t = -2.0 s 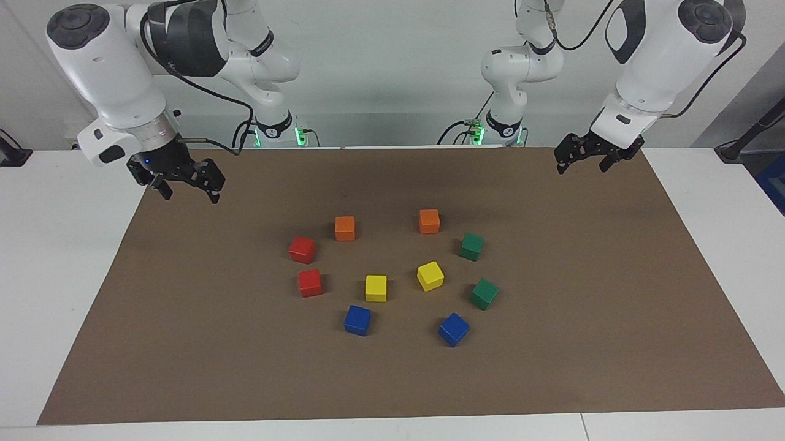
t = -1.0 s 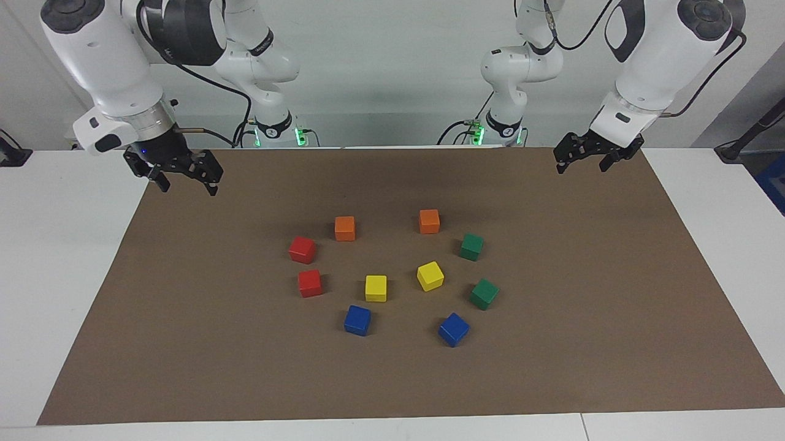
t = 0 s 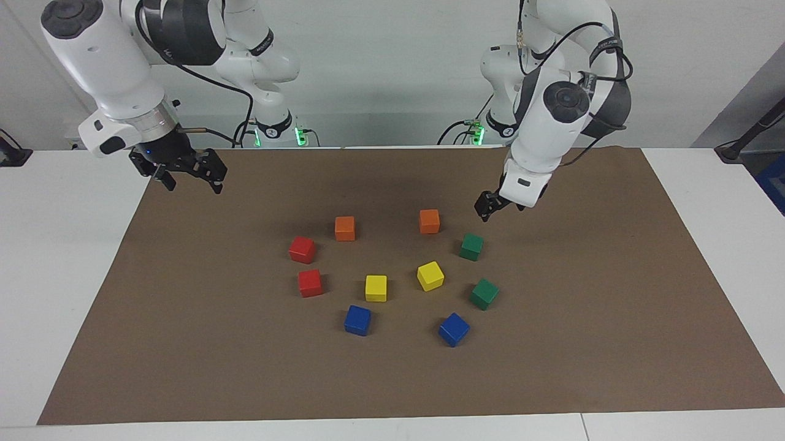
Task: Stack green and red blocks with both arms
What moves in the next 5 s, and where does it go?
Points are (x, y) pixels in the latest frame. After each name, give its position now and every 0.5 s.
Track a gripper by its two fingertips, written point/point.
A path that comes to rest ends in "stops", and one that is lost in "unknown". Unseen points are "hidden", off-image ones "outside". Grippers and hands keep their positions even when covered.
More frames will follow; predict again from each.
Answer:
green block: (471, 247) (471, 247) (471, 247) (471, 247) (471, 247) (471, 247) (471, 247) (471, 247) (471, 247) (472, 248) (488, 246)
robot's left gripper: (488, 218)/(521, 207) (482, 234)/(506, 216) (477, 246)/(497, 224) (473, 252)/(489, 230) (457, 252)/(476, 232) (464, 255)/(484, 235) (463, 258)/(483, 238) (462, 260)/(482, 240) (465, 261)/(484, 241) (463, 260)/(480, 243) (476, 256)/(490, 245)
robot's right gripper: (173, 187)/(217, 190) (189, 206)/(232, 208) (238, 235)/(277, 238) (258, 248)/(293, 255) (265, 245)/(299, 254) (275, 238)/(309, 246) (279, 239)/(312, 246) (280, 238)/(312, 246) (281, 241)/(313, 248) (283, 245)/(314, 252) (286, 247)/(313, 253)

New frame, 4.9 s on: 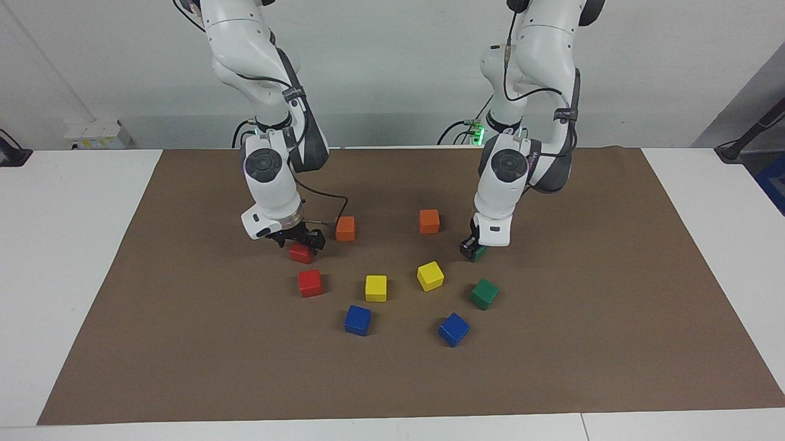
red block: (300, 251) (295, 249) (250, 252) (213, 258) (215, 267) stops
green block: (475, 249) (523, 240) (564, 238) (586, 251) (586, 266) (581, 269) (580, 271) stops
robot's left gripper: (469, 258)/(482, 247) (504, 242)/(520, 234) (557, 241)/(576, 239) (580, 250)/(601, 250) (577, 269)/(596, 270) (573, 274)/(591, 273) (572, 274)/(591, 273) (569, 276)/(588, 276) (568, 276)/(587, 276) (563, 276)/(596, 275) (582, 276)/(615, 271)
robot's right gripper: (283, 246)/(314, 253) (291, 250)/(309, 254) (240, 250)/(261, 250) (197, 258)/(218, 256) (205, 267)/(225, 266) (207, 271)/(227, 269) (199, 271)/(232, 268) (188, 260)/(227, 258) (259, 260)/(301, 255) (276, 286)/(316, 280) (290, 286)/(328, 282)

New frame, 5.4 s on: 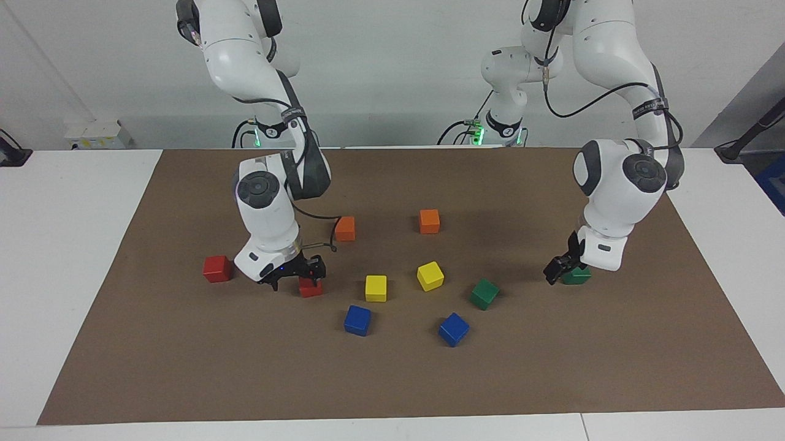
red block: (310, 283) (310, 283) (310, 283) (310, 283) (301, 282) (261, 280) (222, 276) (203, 268) (205, 263) (204, 262) (205, 256)
green block: (485, 293) (485, 293) (485, 293) (485, 293) (485, 293) (485, 293) (485, 293) (486, 292) (530, 277) (566, 266) (587, 264)
robot's left gripper: (554, 282)/(582, 267) (510, 286)/(535, 267) (486, 302)/(509, 280) (485, 306)/(507, 283) (482, 310)/(504, 287) (479, 312)/(500, 290) (478, 312)/(499, 290) (482, 309)/(494, 295) (522, 292)/(538, 281) (559, 275)/(579, 271) (579, 271)/(599, 271)
robot's right gripper: (277, 288)/(313, 285) (288, 284)/(324, 280) (292, 282)/(326, 278) (291, 284)/(326, 280) (297, 284)/(317, 283) (251, 278)/(275, 276) (184, 280)/(210, 275) (196, 268)/(219, 264) (198, 264)/(220, 262) (197, 263)/(219, 262) (200, 255)/(221, 254)

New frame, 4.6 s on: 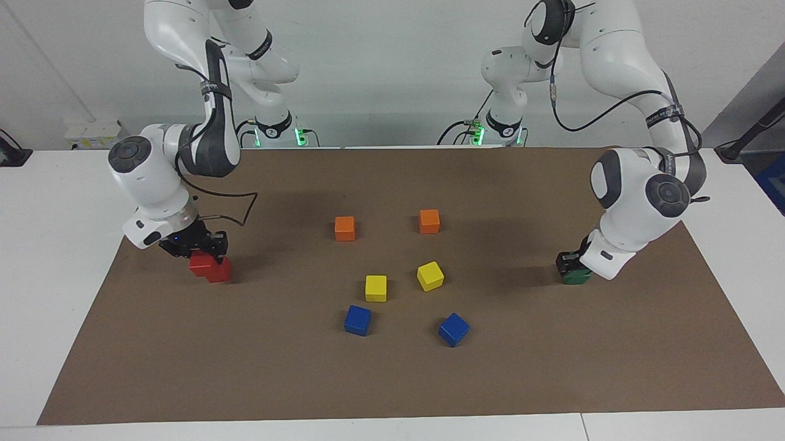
green block: (574, 265) (592, 263) (595, 263) (595, 263) (592, 263) (588, 263) stops
robot's left gripper: (566, 273)/(586, 271) (581, 272)/(601, 272) (586, 271)/(607, 273) (581, 270)/(601, 272) (579, 272)/(599, 273) (578, 270)/(597, 271) (575, 270)/(595, 271) (574, 271)/(596, 271) (569, 269)/(603, 269) (579, 250)/(615, 250) (588, 203)/(627, 203)

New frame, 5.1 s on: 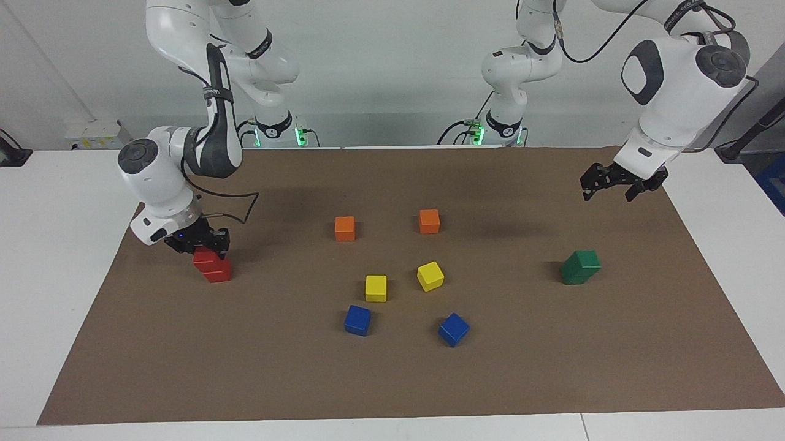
robot's left gripper: (589, 197)/(628, 196) (575, 193)/(614, 194) (575, 182)/(614, 183) (574, 183)/(614, 184) (570, 186)/(609, 186) (568, 186)/(608, 186) (574, 181)/(614, 181) (576, 181)/(617, 180) (579, 186)/(620, 186) (574, 191)/(615, 191) (568, 190)/(610, 192)
robot's right gripper: (201, 258)/(221, 257) (201, 258)/(222, 257) (195, 257)/(226, 256) (191, 257)/(226, 256) (179, 257)/(218, 257) (173, 214)/(216, 214) (168, 172)/(213, 172) (160, 170)/(206, 169) stops

